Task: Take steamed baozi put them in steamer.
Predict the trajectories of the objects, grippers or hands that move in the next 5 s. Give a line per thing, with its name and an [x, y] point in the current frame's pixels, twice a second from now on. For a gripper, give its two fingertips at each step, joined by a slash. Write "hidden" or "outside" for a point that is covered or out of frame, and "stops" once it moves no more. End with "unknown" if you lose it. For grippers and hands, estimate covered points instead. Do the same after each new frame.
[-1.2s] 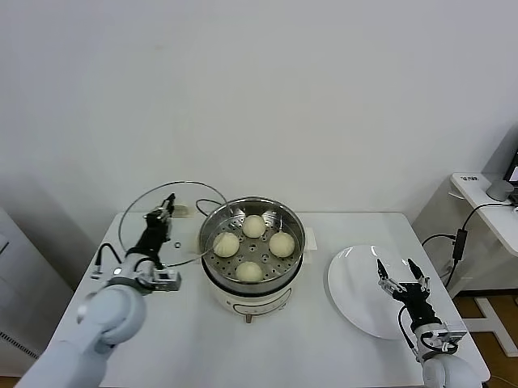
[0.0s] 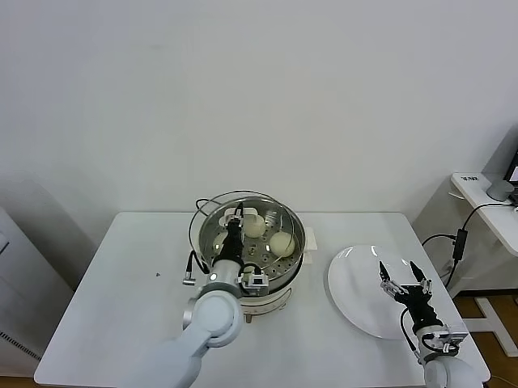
glass lid with white handle: [242, 233] [252, 237] stops
robot's left gripper: [250, 191]/[250, 193] [259, 195]/[259, 196] [261, 198]/[261, 200] [257, 199]/[258, 205] [245, 195]/[260, 220] [173, 190]/[207, 205] [136, 221]/[168, 226] [134, 243]/[165, 247] [144, 251]/[173, 256] stops
robot's right gripper: [420, 254]/[391, 252] [419, 255]/[389, 254] [419, 256]/[389, 255] [420, 257]/[391, 255] [421, 256]/[392, 254] [419, 254]/[389, 253] [423, 261]/[392, 259] [425, 266]/[393, 265] [419, 269]/[388, 269] stops

